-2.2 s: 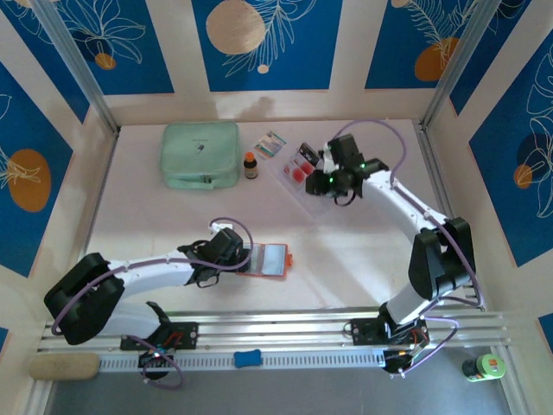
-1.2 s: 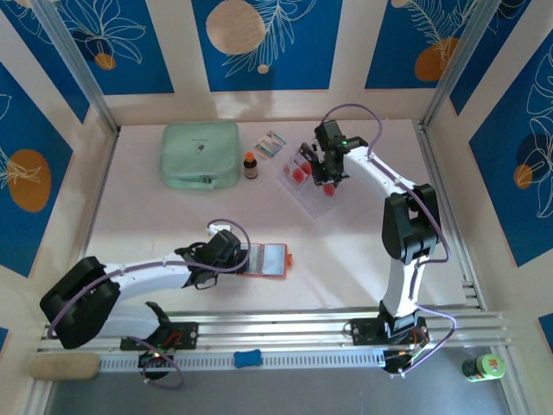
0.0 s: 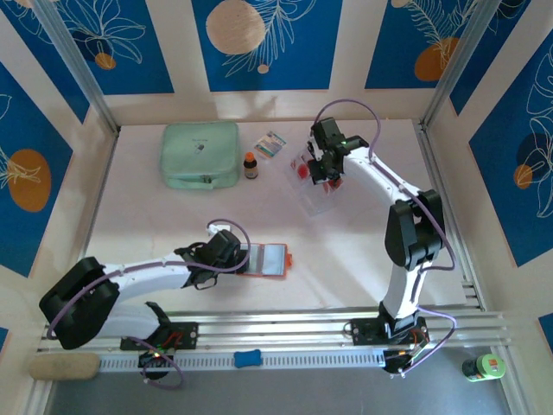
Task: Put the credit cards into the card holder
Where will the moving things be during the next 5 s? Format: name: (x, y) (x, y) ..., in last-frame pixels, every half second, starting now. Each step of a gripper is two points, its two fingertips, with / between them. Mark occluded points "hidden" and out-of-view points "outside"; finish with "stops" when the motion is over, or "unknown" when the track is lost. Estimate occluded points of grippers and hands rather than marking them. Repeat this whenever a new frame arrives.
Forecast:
white card with red circle: (326, 184) (304, 198) (280, 248) (283, 254) (286, 255) (291, 250) (293, 247) (284, 248) (274, 250) stops
robot's right gripper: (323, 174)/(323, 174) (303, 188)/(303, 188) (282, 241)/(282, 241) (278, 242)/(278, 242) (294, 248)/(294, 248) (305, 245)/(305, 245) (295, 233)/(295, 233) (281, 240)/(281, 240) (278, 242)/(278, 242) stops

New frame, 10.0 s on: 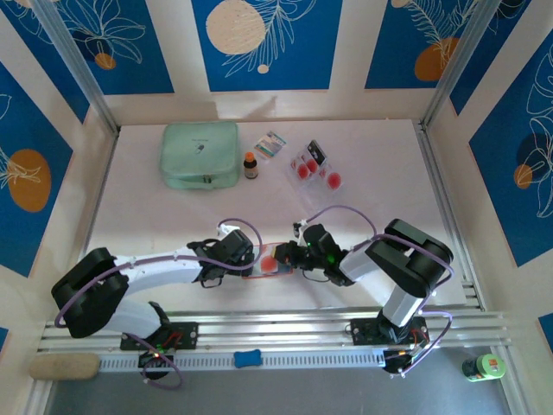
white card with red circle: (269, 259) (268, 259) (266, 259) (265, 259) (261, 260) (258, 261) (257, 261) (257, 261) stops
robot's left gripper: (215, 256)/(245, 261) (215, 256)/(245, 261) (215, 256)/(245, 261) (215, 256)/(245, 261) (215, 255)/(245, 260) (208, 252)/(238, 254) (203, 259)/(233, 261) stops
robot's right gripper: (274, 252)/(274, 252) (272, 252)/(272, 252) (274, 242)/(283, 245) (274, 251)/(275, 251) (264, 254)/(264, 254) (272, 251)/(272, 251) (270, 252)/(270, 252) (264, 256)/(264, 256) (264, 252)/(264, 252) (269, 257)/(269, 257) (263, 258)/(263, 258)

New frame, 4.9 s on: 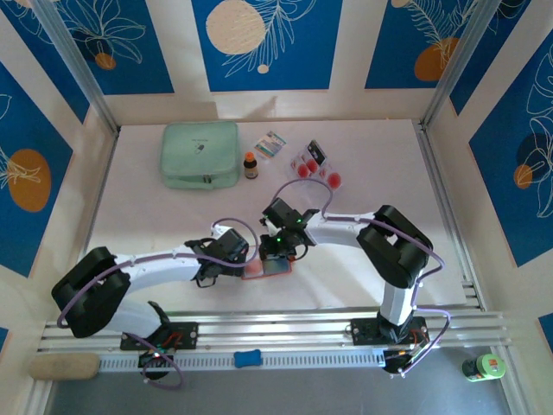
robot's left gripper: (205, 257)/(235, 261) (205, 251)/(236, 254) (200, 256)/(231, 258) (201, 260)/(231, 263) (202, 259)/(232, 262) (206, 245)/(237, 247) (217, 238)/(246, 238) (225, 238)/(253, 236) (228, 243)/(255, 240) (233, 247)/(259, 244) (237, 248)/(262, 245)
robot's right gripper: (264, 258)/(264, 258) (265, 257)/(265, 257) (263, 262)/(263, 262) (263, 267)/(263, 267) (263, 266)/(263, 266) (277, 251)/(281, 251) (286, 256)/(287, 256) (282, 256)/(282, 256) stops

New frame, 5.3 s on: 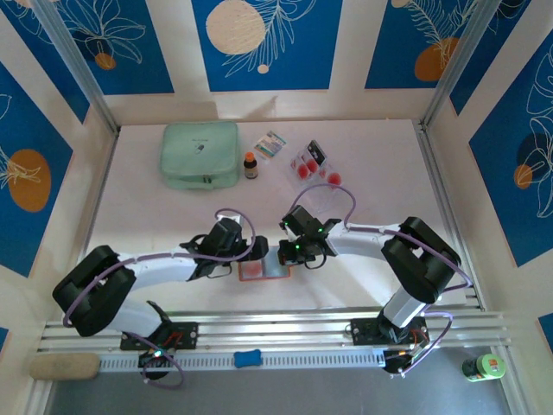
robot's left gripper: (238, 248)/(264, 245) (241, 244)/(267, 241) (249, 239)/(272, 233) (250, 238)/(272, 233) (252, 239)/(274, 233) (267, 237)/(288, 232) (275, 247)/(297, 242) (272, 239)/(295, 235) (244, 217)/(268, 210) (224, 229)/(251, 224) (229, 237)/(257, 236)
robot's right gripper: (283, 259)/(283, 259) (283, 259)/(283, 259) (285, 256)/(285, 256) (287, 245)/(297, 245) (293, 255)/(293, 255) (291, 246)/(298, 249) (320, 233)/(327, 237) (313, 238)/(319, 241) (272, 244)/(275, 244) (274, 250)/(274, 250) (284, 259)/(284, 259)

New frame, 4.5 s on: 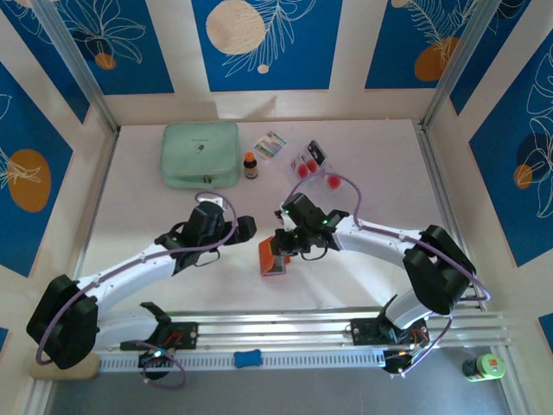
robot's left gripper: (224, 229)/(251, 224) (229, 237)/(257, 236) (240, 247)/(268, 252) (240, 248)/(268, 255) stops
robot's right gripper: (274, 250)/(274, 250) (284, 259)/(284, 259) (284, 259)/(284, 259) (284, 259)/(284, 259) (293, 252)/(297, 252) (284, 253)/(293, 253) (290, 254)/(290, 254) (287, 253)/(293, 253) (285, 252)/(293, 252) (288, 253)/(290, 253) (285, 253)/(285, 253)

